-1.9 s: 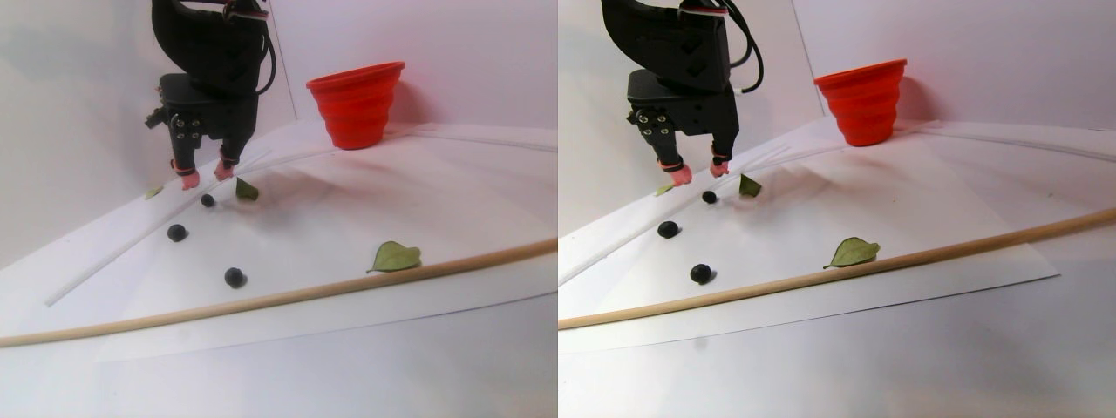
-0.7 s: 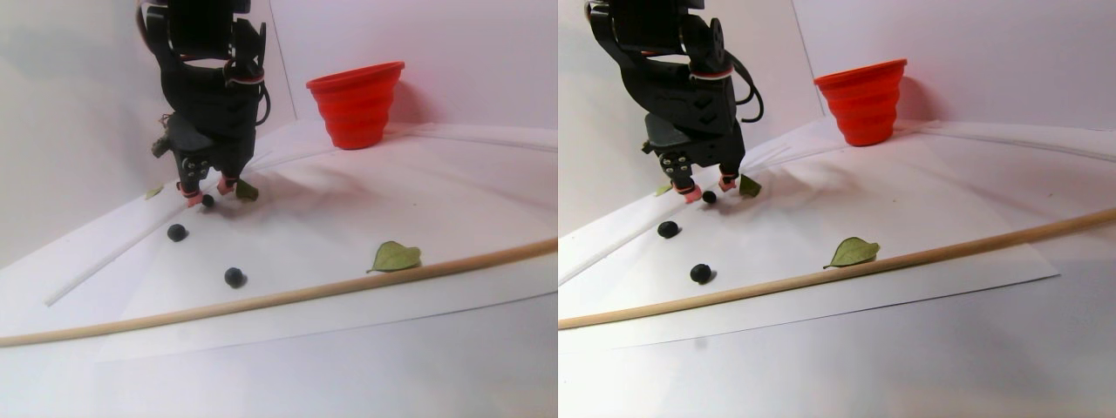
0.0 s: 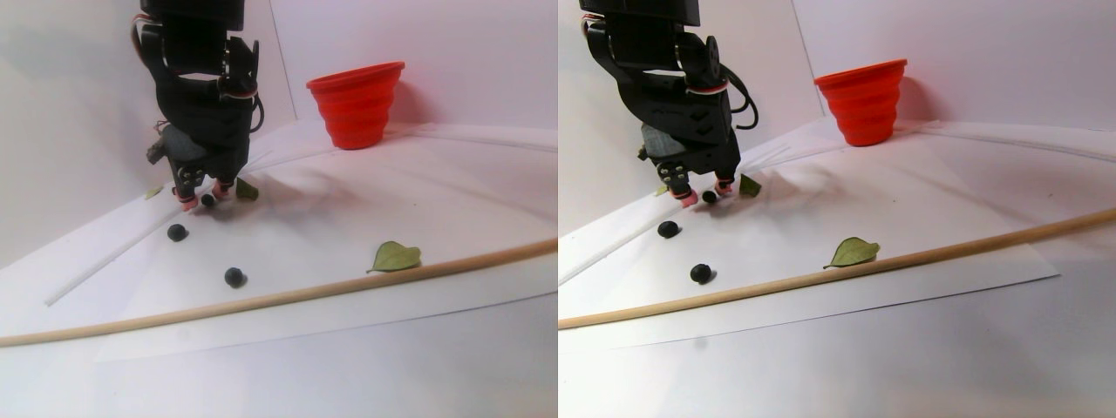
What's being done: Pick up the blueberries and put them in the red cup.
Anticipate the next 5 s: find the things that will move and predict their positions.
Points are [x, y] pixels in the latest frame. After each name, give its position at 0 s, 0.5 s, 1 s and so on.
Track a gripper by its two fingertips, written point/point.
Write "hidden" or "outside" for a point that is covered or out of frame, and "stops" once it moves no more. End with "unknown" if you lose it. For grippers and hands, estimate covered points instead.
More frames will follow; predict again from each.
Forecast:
blueberry: [207, 200] [209, 200] [211, 194] [214, 179] [219, 162] [231, 135] [246, 109] [266, 90] [289, 76] [314, 66] [339, 57]
black gripper with pink tips: [194, 207]/[221, 197] [198, 208]/[221, 198] [201, 203]/[223, 193] [203, 187]/[226, 177] [206, 169]/[231, 160] [219, 142]/[243, 134] [234, 116]/[258, 109] [254, 97]/[278, 87] [277, 84]/[301, 72] [303, 75]/[327, 62] [329, 67]/[351, 54]

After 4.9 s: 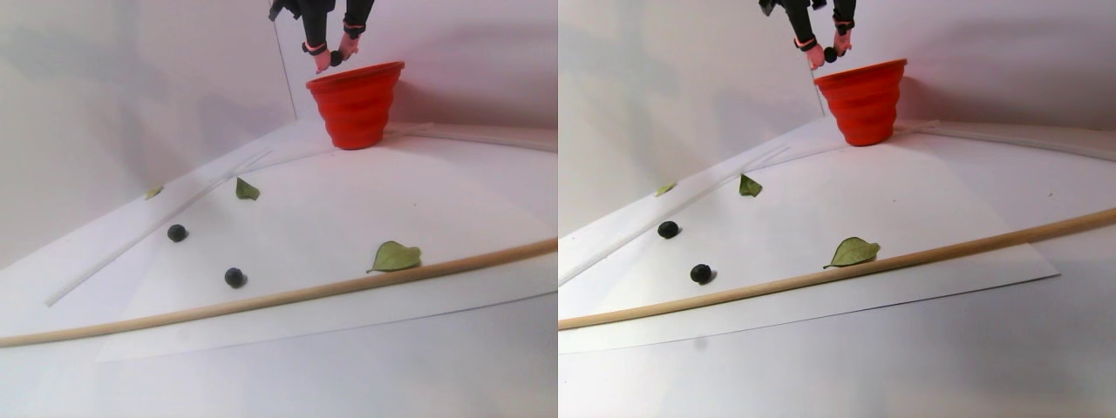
black gripper with pink tips: [324, 68]/[347, 54] [345, 64]/[366, 54] [342, 66]/[366, 56] [324, 67]/[349, 56] [306, 67]/[331, 57] [284, 71]/[311, 61] [248, 87]/[278, 79] [213, 103]/[246, 98] [173, 117]/[212, 112] [137, 135]/[181, 130] [128, 164]/[174, 157]

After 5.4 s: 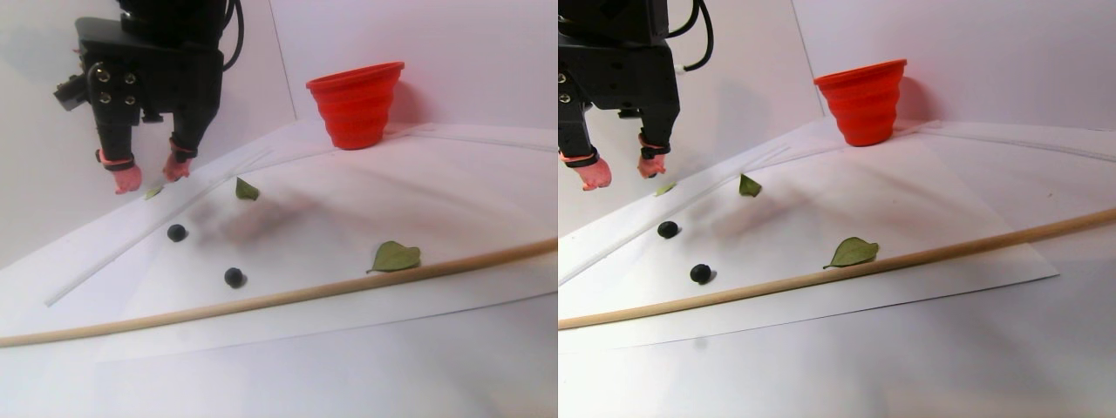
blueberry: [176, 232] [176, 232] [176, 232] [176, 232] [176, 232] [176, 232] [176, 232] [178, 230] [179, 224] [194, 204] [214, 179]
black gripper with pink tips: [129, 188]/[174, 178] [134, 203]/[177, 188] [139, 216]/[180, 199] [151, 226]/[188, 208] [157, 234]/[192, 215] [158, 241]/[193, 222] [160, 245]/[195, 228] [166, 243]/[194, 225] [167, 236]/[194, 220] [181, 215]/[207, 200] [200, 189]/[227, 175]

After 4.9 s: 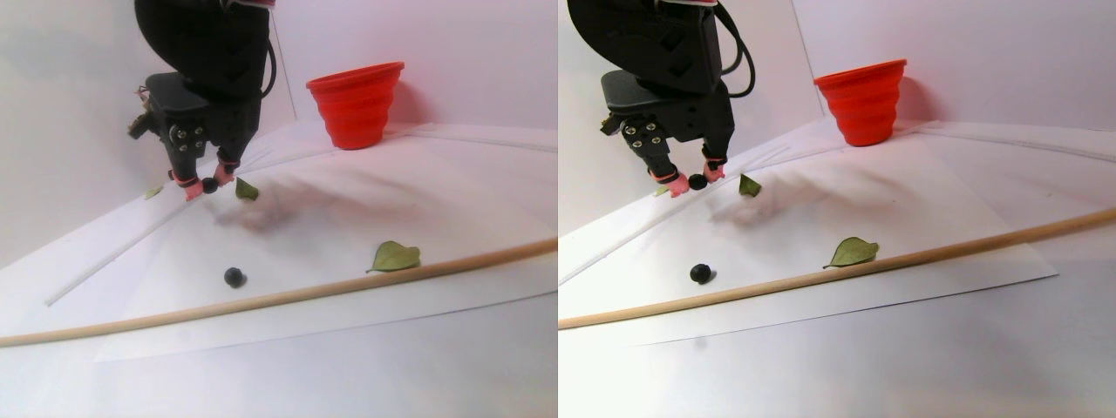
blueberry: [209, 185] [234, 155] [258, 127] [277, 117] [298, 101] [318, 79] [338, 57] [348, 58] [357, 59] hidden hidden
black gripper with pink tips: [195, 195]/[221, 181] [220, 164]/[248, 152] [244, 136]/[272, 124] [263, 127]/[291, 113] [286, 111]/[312, 98] [306, 90]/[331, 76] [326, 68]/[351, 54] [336, 68]/[359, 55] [345, 68]/[368, 56] [342, 69]/[368, 57] [334, 70]/[362, 58]

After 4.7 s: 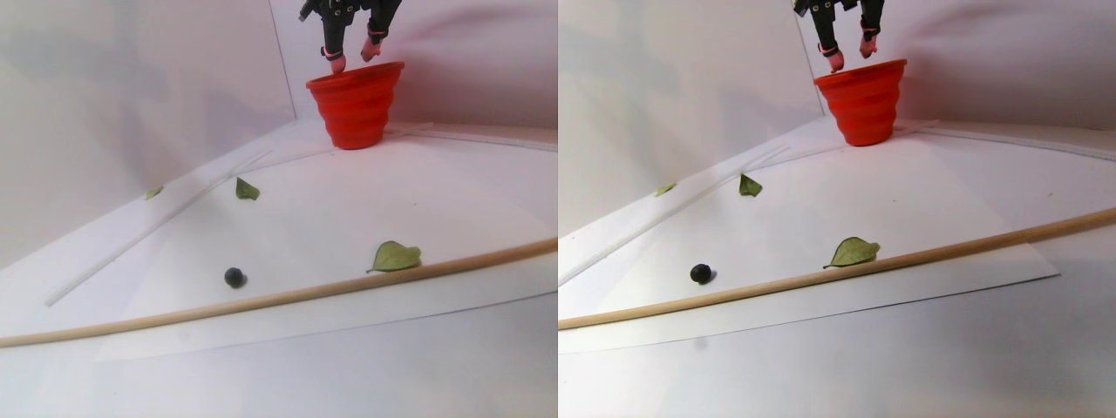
black gripper with pink tips: [340, 70]/[368, 57] [329, 71]/[358, 59] [313, 66]/[343, 54] [288, 60]/[321, 50] [264, 72]/[301, 62] [240, 92]/[281, 82] [219, 121]/[265, 110] [199, 155]/[251, 144] [197, 186]/[249, 171] [207, 215]/[254, 196] [216, 243]/[259, 220]

